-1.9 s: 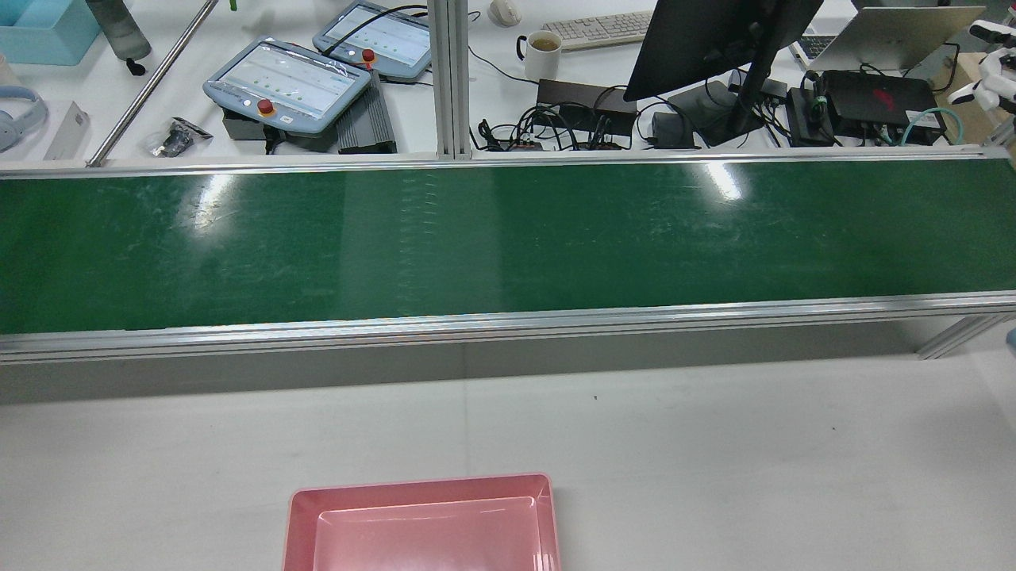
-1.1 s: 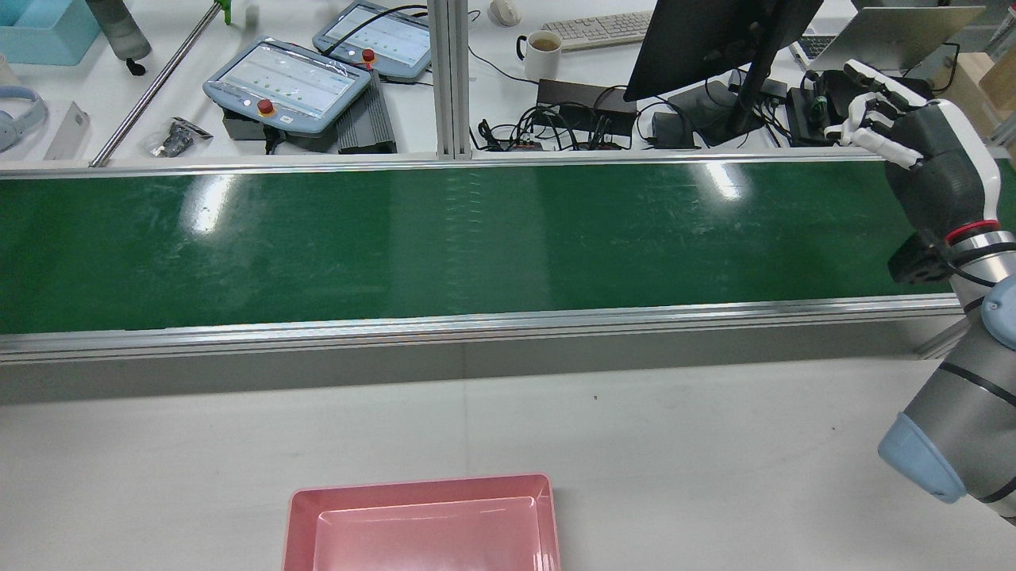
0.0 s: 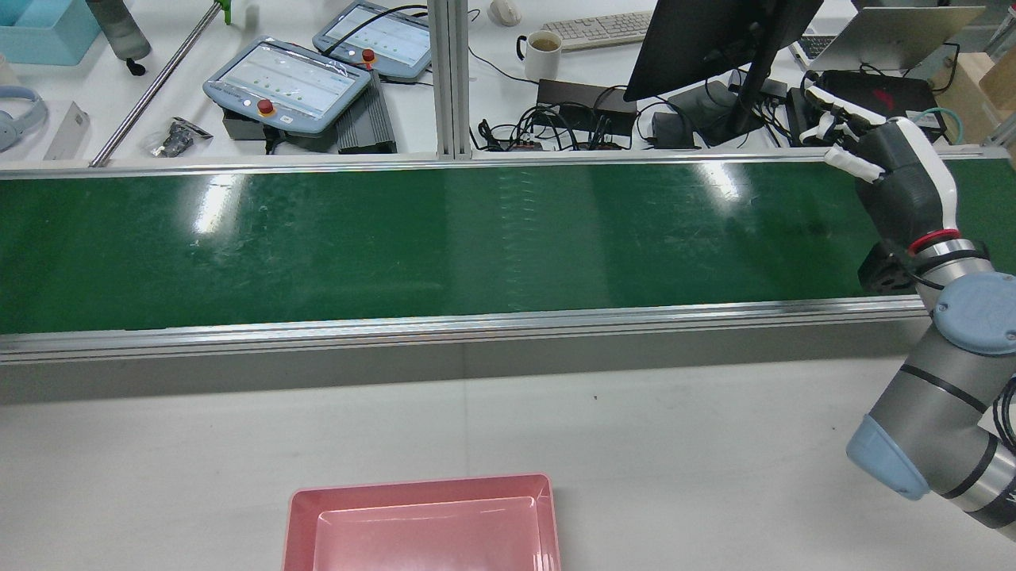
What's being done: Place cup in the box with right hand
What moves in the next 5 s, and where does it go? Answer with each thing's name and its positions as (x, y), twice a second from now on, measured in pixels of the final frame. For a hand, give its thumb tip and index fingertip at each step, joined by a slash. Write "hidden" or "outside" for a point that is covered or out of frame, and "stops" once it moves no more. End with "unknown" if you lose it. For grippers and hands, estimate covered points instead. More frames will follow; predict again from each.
light blue plastic cup: hidden hidden hidden (2, 200) (10, 195) (25, 191) (50, 189) (77, 188) (105, 187) (134, 186) (163, 185)
right robot hand: (827, 154)/(808, 89) (825, 139)/(803, 85) (813, 164)/(791, 100) (799, 176)/(780, 109) (789, 176)/(769, 107) (786, 171)/(764, 104) (787, 168)/(765, 102) (789, 166)/(767, 100) (787, 158)/(766, 96) (773, 125)/(755, 85) (755, 105)/(740, 77)

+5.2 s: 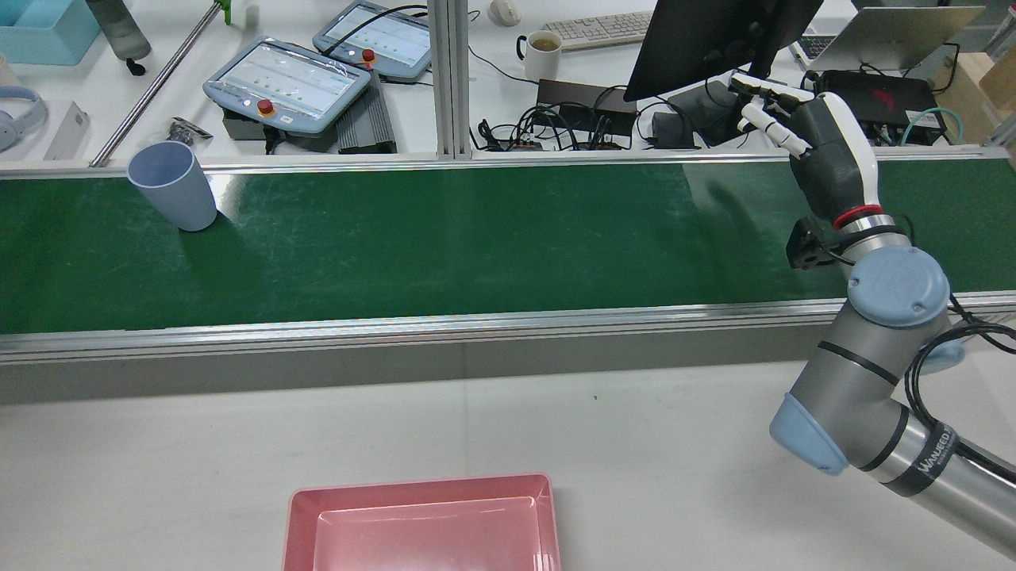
light blue plastic cup: (173, 184) (203, 182) (230, 182) (258, 181) (287, 180) (315, 180) (344, 179) (374, 178) (403, 178) (431, 177) (460, 176)
right robot hand: (745, 108)/(732, 76) (703, 130)/(692, 95) (679, 158)/(687, 94) (685, 163)/(684, 97) (686, 167)/(682, 102) (685, 169)/(681, 107) (684, 171)/(681, 112) (684, 172)/(680, 116) (681, 173)/(678, 119) (678, 172)/(675, 119) (673, 174)/(669, 121)

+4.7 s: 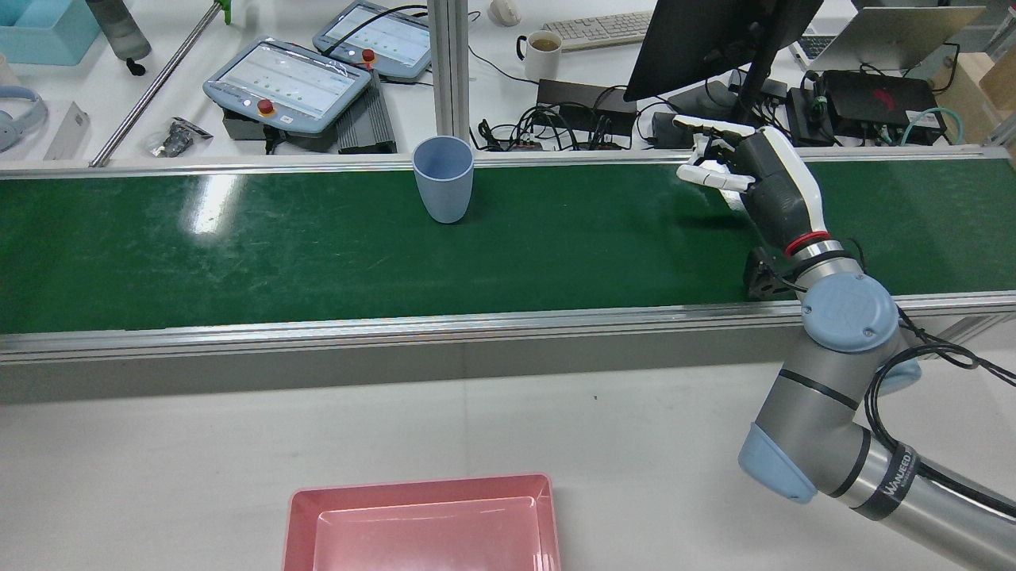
light blue plastic cup: (444, 176) (471, 176) (498, 175) (524, 174) (547, 174) (568, 173) (589, 173) (616, 172) (645, 172) (661, 171) (686, 170)
right robot hand: (676, 171)/(673, 119) (671, 175)/(666, 123) (671, 183)/(663, 128) (668, 186)/(664, 134) (670, 187)/(669, 136) (672, 184)/(672, 134) (669, 187)/(671, 133) stops

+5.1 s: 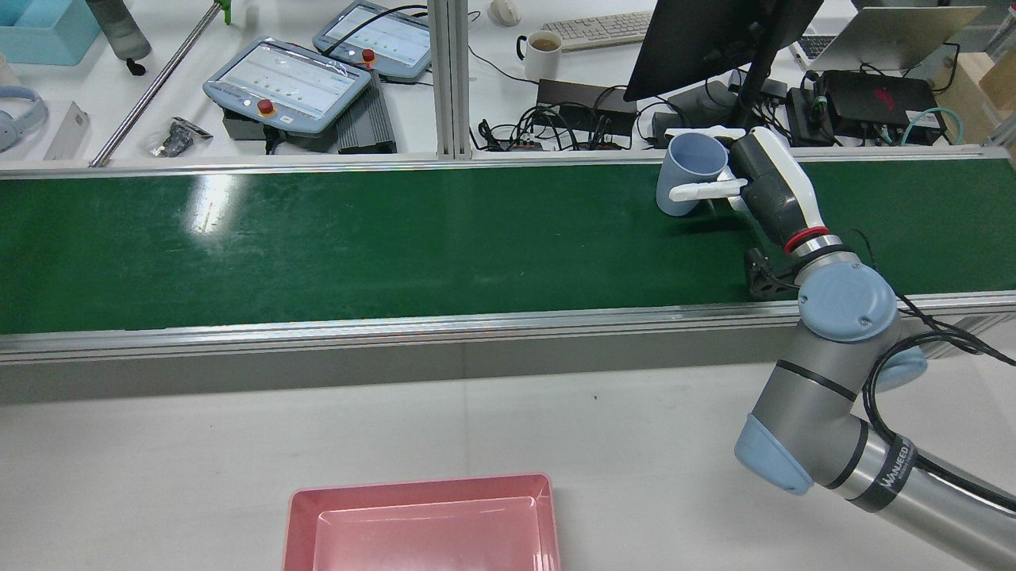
light blue plastic cup: (691, 170) (691, 148) (692, 127) (673, 133) (557, 275) (469, 391) (449, 443) (429, 494) (421, 521) (419, 536) (420, 538)
right robot hand: (670, 194)/(665, 132) (669, 174)/(667, 110) (669, 154)/(669, 88) (649, 165)/(647, 94) (535, 324)/(515, 239) (447, 446)/(415, 355) (430, 474)/(401, 399) (412, 502)/(387, 443) (443, 462)/(409, 413) (502, 388)/(452, 346) (677, 246)/(621, 183)

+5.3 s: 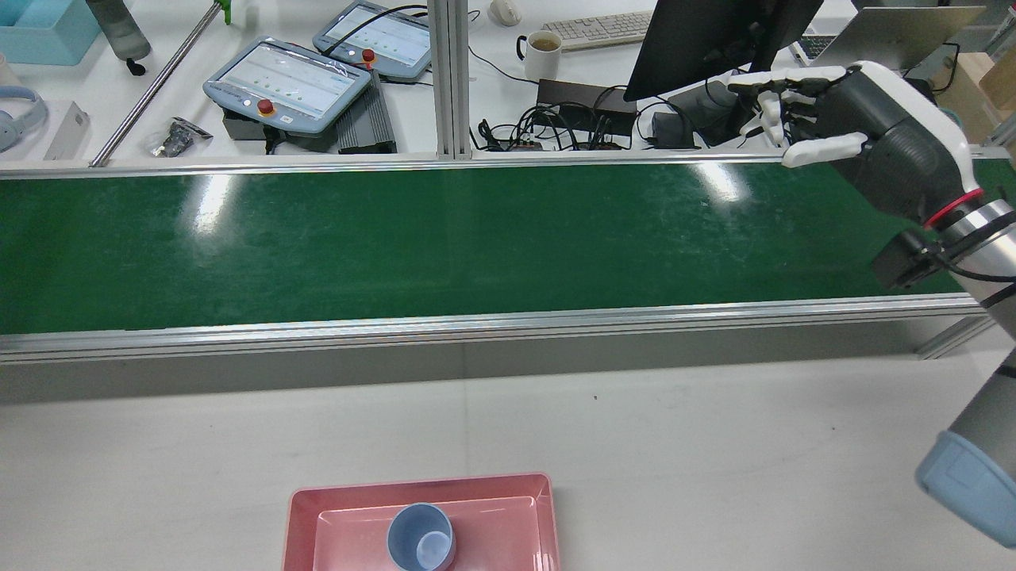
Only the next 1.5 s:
right robot hand: (784, 159)/(724, 82) (873, 130)/(871, 65) outside outside

